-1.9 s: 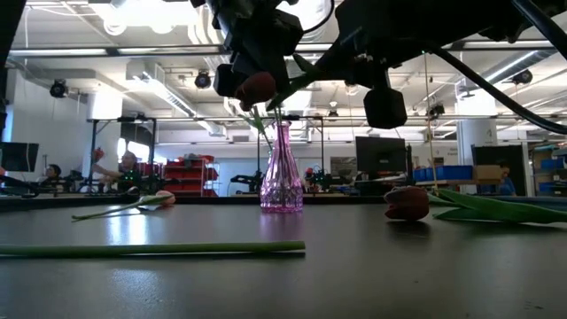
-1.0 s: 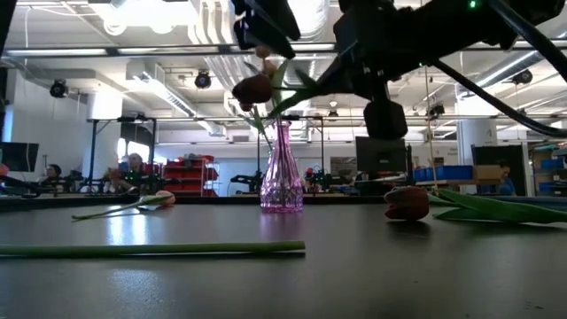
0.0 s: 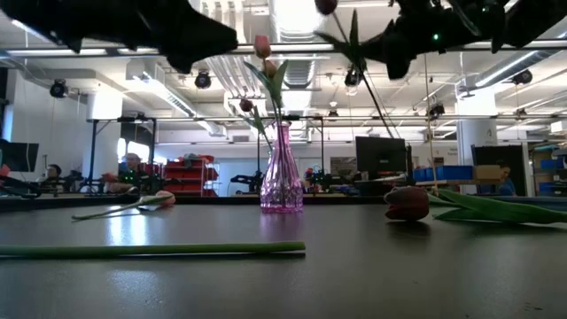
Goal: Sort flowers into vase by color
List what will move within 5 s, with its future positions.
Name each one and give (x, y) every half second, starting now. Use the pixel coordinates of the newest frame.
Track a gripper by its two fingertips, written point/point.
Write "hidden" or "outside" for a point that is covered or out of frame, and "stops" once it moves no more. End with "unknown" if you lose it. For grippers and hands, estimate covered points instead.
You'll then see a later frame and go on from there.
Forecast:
dark purple tulip: (356, 62) (348, 58) (305, 71) (286, 71) (282, 81) (276, 103) (271, 112) (266, 120) (264, 126) stops
left gripper: (237, 34)/(237, 47) (211, 59)/(208, 68) (218, 76)/(213, 85) (224, 89)/(221, 93) (226, 93)/(224, 97) (226, 92)/(224, 97) (226, 92)/(224, 97) (226, 92)/(224, 97) (226, 92)/(224, 97) (226, 108)/(223, 113) (199, 138)/(193, 143)
right gripper: (353, 48)/(356, 53) (349, 39)/(350, 44) (305, 53)/(307, 58) (288, 52)/(290, 56) (284, 62)/(286, 66) (277, 87)/(279, 91) (286, 88)/(290, 92) (295, 89)/(301, 92) (334, 90)/(340, 93) (388, 111)/(393, 114) (404, 128)/(408, 131)

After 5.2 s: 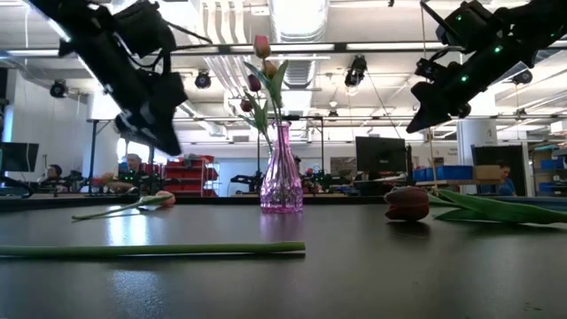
pink tulip: (129, 206) (129, 206) (129, 206) (126, 202) (126, 172) (171, 83) (220, 33) (260, 28) (281, 38) (279, 55) (276, 84)
left gripper: (181, 151)/(174, 156) (169, 178)/(156, 181) (158, 201)/(142, 202) (154, 199)/(147, 200) (175, 153)/(171, 155) (190, 35)/(188, 40) outside outside outside outside (271, 23)/(268, 27)

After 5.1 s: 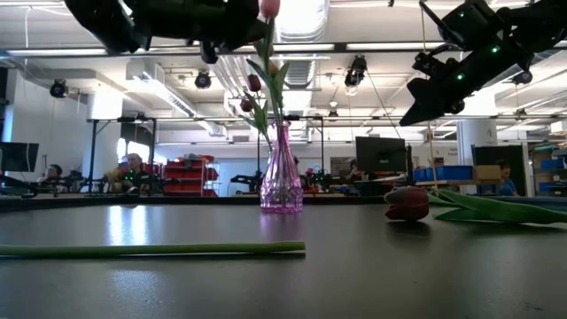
pink tulip: (276, 89) (273, 102) (275, 104) (277, 105) (283, 104) stops
dark purple tulip: (447, 203) (447, 203) (447, 203) (447, 203) (447, 203) (447, 203) (447, 203) (447, 203) (447, 203) (434, 191) (407, 159)
left gripper: (269, 28)/(267, 33) (277, 49)/(275, 53) (282, 52)/(279, 57) (288, 66)/(282, 74) (283, 61)/(277, 65) (241, 78)/(236, 78) (206, 94)/(204, 97) (207, 94)/(205, 97) (207, 97)/(205, 100) stops
right gripper: (399, 122)/(403, 126) (398, 122)/(402, 126) (398, 122)/(402, 126) (398, 122)/(402, 126) (398, 122)/(402, 126) (402, 139)/(407, 142) (406, 156)/(412, 159) (416, 185)/(426, 189) (423, 204)/(434, 206) (407, 184)/(415, 186) (379, 138)/(384, 141)

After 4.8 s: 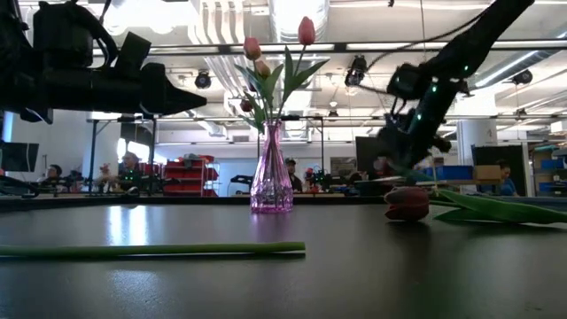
dark purple tulip: (425, 183) (383, 127) (351, 82) (324, 56) (292, 60) (287, 77) (285, 83) (283, 90) (281, 105) (276, 117) (269, 126)
right gripper: (398, 172)/(403, 175) (359, 95)/(362, 99) (340, 37)/(342, 42) (325, 10)/(327, 16) (295, 16)/(297, 21) (291, 37)/(292, 43) (287, 42)/(288, 47) (285, 50)/(287, 55) (283, 70)/(285, 75) (280, 85)/(285, 89) (275, 95)/(284, 99)

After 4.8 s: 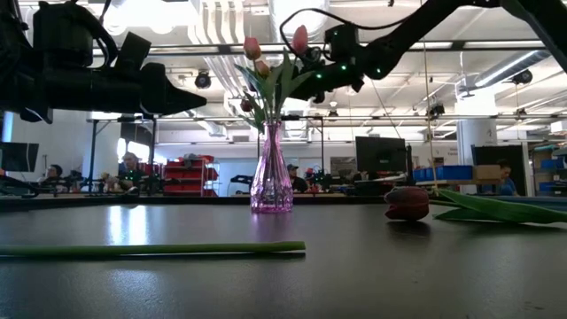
pink tulip: (283, 107) (283, 107) (289, 96) (292, 93) (285, 103) stops
left gripper: (207, 99)/(206, 104) (207, 99)/(206, 104) (207, 101)/(206, 105) (207, 101)/(206, 105) (210, 100)/(208, 104) (221, 92)/(219, 97) (217, 99)/(213, 103) (133, 145)/(129, 152) (2, 211)/(0, 222) outside outside
right gripper: (276, 92)/(285, 96) (272, 100)/(282, 104) (279, 82)/(289, 86) (299, 86)/(307, 89) (331, 96)/(337, 98) (358, 99)/(363, 101) (380, 116)/(384, 119) (387, 127)/(392, 130) stops

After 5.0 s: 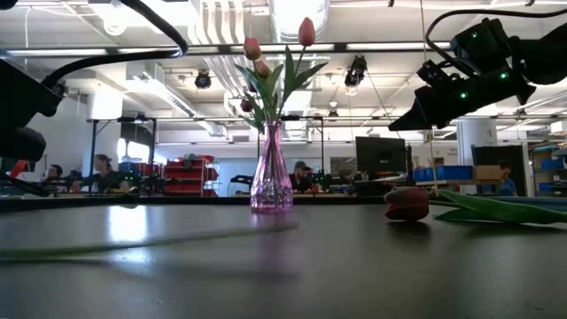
pink tulip: (90, 248) (96, 250) (102, 252) (102, 252) (90, 243) (139, 219) (189, 196) (221, 212) stops
left gripper: outside outside outside outside outside outside (149, 197)/(143, 199) (167, 204)/(160, 206) (183, 176)/(186, 170) (193, 145)/(197, 143) (197, 120)/(198, 127)
right gripper: (388, 127)/(392, 130) (387, 121)/(390, 124) (385, 115)/(389, 119) (386, 117)/(390, 121) (386, 117)/(390, 121) (383, 108)/(386, 112) (379, 99)/(382, 104) (368, 104)/(371, 108) (318, 122)/(323, 127) (268, 164)/(274, 169) (227, 210)/(234, 215)

